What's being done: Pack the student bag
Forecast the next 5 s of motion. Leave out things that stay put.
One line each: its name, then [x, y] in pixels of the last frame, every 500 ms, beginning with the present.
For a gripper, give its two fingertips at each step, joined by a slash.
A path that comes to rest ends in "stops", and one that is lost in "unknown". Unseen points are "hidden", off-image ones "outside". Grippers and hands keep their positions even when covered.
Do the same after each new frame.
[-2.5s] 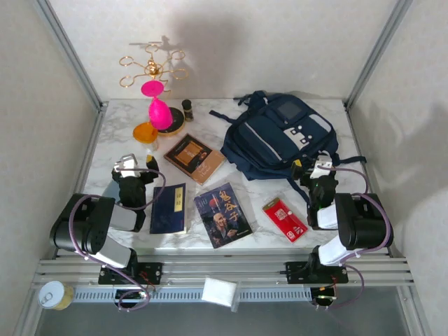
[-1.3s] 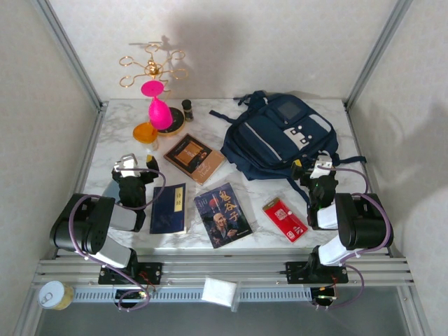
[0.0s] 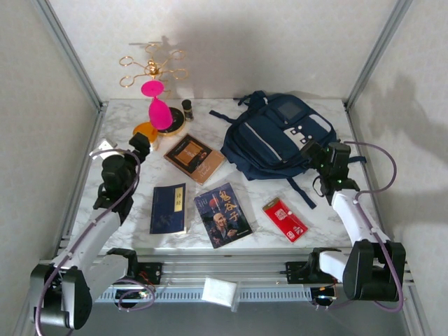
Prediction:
navy blue backpack: [279, 136] [275, 135] [272, 134] [270, 134] [270, 134] [268, 134] [265, 135] [263, 136] [263, 136] [263, 136] [268, 136]
robot's left gripper: [122, 149]/[138, 134] [184, 159]/[202, 151] [211, 161]/[232, 157] [230, 172]/[252, 170] [251, 180]/[272, 181] [256, 183]/[277, 184] [266, 179]/[281, 182] [264, 173]/[277, 178] [268, 162]/[280, 166] [275, 157]/[281, 159] [276, 161]/[277, 161]
robot's right gripper: [310, 147]/[327, 163] [276, 162]/[292, 177] [256, 151]/[272, 164] [293, 157]/[305, 172] [292, 160]/[299, 170] [293, 160]/[294, 161] [288, 147]/[288, 149] stops

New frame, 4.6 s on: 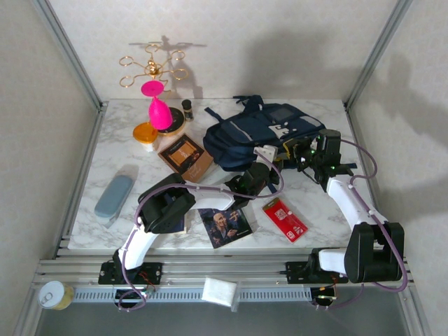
navy blue backpack: [263, 136] [270, 136] [276, 135] [283, 134] [280, 133] [276, 133] [279, 134] [282, 135] [286, 136] [283, 137] [281, 138]
robot's left gripper: [276, 157]/[280, 158] [276, 162]/[277, 162] [276, 169]/[277, 169] [281, 168]/[281, 168] [281, 170]/[282, 170] [272, 173]/[272, 173] [263, 175]/[263, 175] [267, 175]/[267, 175] [266, 175]/[266, 175] [254, 177]/[254, 177] [263, 177]/[263, 177]
robot's right gripper: [284, 145]/[285, 147] [289, 146]/[289, 147] [316, 134]/[316, 136] [316, 132]/[320, 146] [289, 154]/[295, 172] [280, 157]/[280, 158] [301, 152]/[302, 153] [298, 153]/[308, 168] [277, 160]/[281, 172] [268, 166]/[268, 167] [298, 161]/[300, 165]

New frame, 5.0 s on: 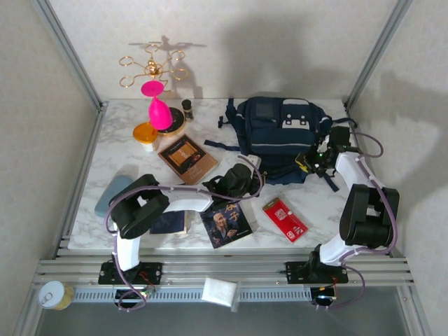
robot's left gripper: [263, 177]/[263, 177] [264, 177]/[265, 177] [262, 177]/[262, 177] [253, 167]/[253, 167] [234, 151]/[234, 151] [230, 145]/[231, 145] [214, 166]/[225, 163] [200, 220]/[214, 215] [202, 225]/[214, 221] stops
robot's right gripper: [298, 162]/[300, 164] [279, 165]/[287, 179] [273, 168]/[273, 169] [292, 163]/[292, 164] [294, 163]/[294, 163] [279, 160]/[282, 163] [276, 161]/[291, 170] [245, 210]/[259, 213] [234, 219]/[246, 220] [235, 219]/[241, 219] [238, 218]/[239, 218]

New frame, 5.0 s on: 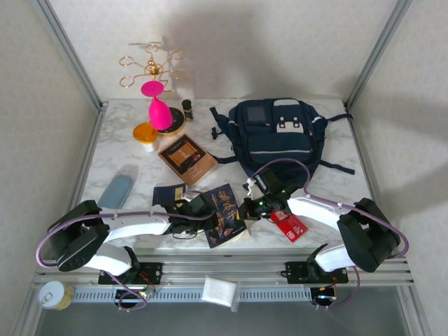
dark book with portrait cover: [221, 216] [233, 191] [230, 164] [230, 154] [238, 144] [255, 134] [282, 136] [310, 137] [338, 146] stops
robot's left gripper: [202, 224]/[214, 220] [200, 191]/[215, 183] [206, 176]/[218, 166] [217, 165]/[220, 159] [223, 150]/[224, 148] [240, 141]/[241, 140] [243, 143]/[244, 142] [259, 151]/[267, 154] [282, 175]/[288, 181] [286, 170]/[291, 175] [285, 165]/[287, 168]
robot's right gripper: [238, 218]/[239, 218] [241, 188]/[241, 188] [244, 163]/[244, 163] [246, 157]/[246, 157] [253, 155]/[257, 163] [258, 148]/[259, 158] [266, 154]/[267, 155] [309, 147]/[309, 149] [333, 154]/[334, 157] [334, 156]/[335, 159] [333, 158]/[334, 161]

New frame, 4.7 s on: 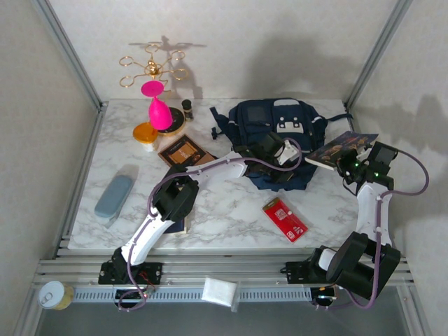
navy blue backpack: [277, 141] [277, 141] [277, 141] [277, 142] [275, 145] [273, 150] [271, 152] [270, 153] [269, 153] stops
dark book with portrait cover: [339, 149] [339, 149] [339, 150] [338, 154] [309, 163] [283, 159] [278, 153] [276, 152] [272, 150] [270, 148] [270, 146]
robot's left gripper: [286, 171]/[290, 175] [284, 164]/[288, 167] [285, 171]/[286, 173] [286, 162]/[286, 163] [289, 130]/[290, 131] [288, 131]/[289, 132] [285, 126]/[286, 126] stops
robot's right gripper: [334, 157]/[335, 160] [333, 158]/[334, 161] [332, 158]/[333, 161] [332, 162]/[333, 165] [313, 172]/[314, 175] [280, 165]/[281, 167] [280, 152]/[286, 158] [282, 164]/[284, 167] [277, 162]/[278, 163] [280, 156]/[288, 161] [268, 168]/[273, 172]

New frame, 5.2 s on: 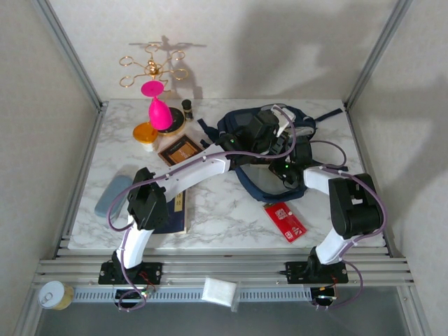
blue book with yellow label: [169, 209] [169, 209] [169, 209] [169, 209] [169, 209] [169, 209] [171, 209] [175, 210] [176, 210] [176, 209] [179, 204]
robot's left gripper: [285, 131]/[285, 132] [283, 131]/[284, 131] [283, 136]/[286, 138] [221, 143]/[232, 143] [148, 196]/[162, 187] [141, 209]/[157, 196] [152, 213]/[167, 203] [158, 215]/[171, 207] [158, 215]/[170, 208] [158, 215]/[171, 207] [160, 201]/[176, 189]
robot's right gripper: [272, 167]/[275, 170] [276, 154]/[279, 156] [298, 156]/[305, 161] [261, 151]/[272, 155] [206, 190]/[220, 191] [199, 192]/[213, 193] [199, 197]/[213, 198] [187, 208]/[201, 209] [188, 212]/[194, 212] [190, 211]/[190, 211] [188, 203]/[188, 203]

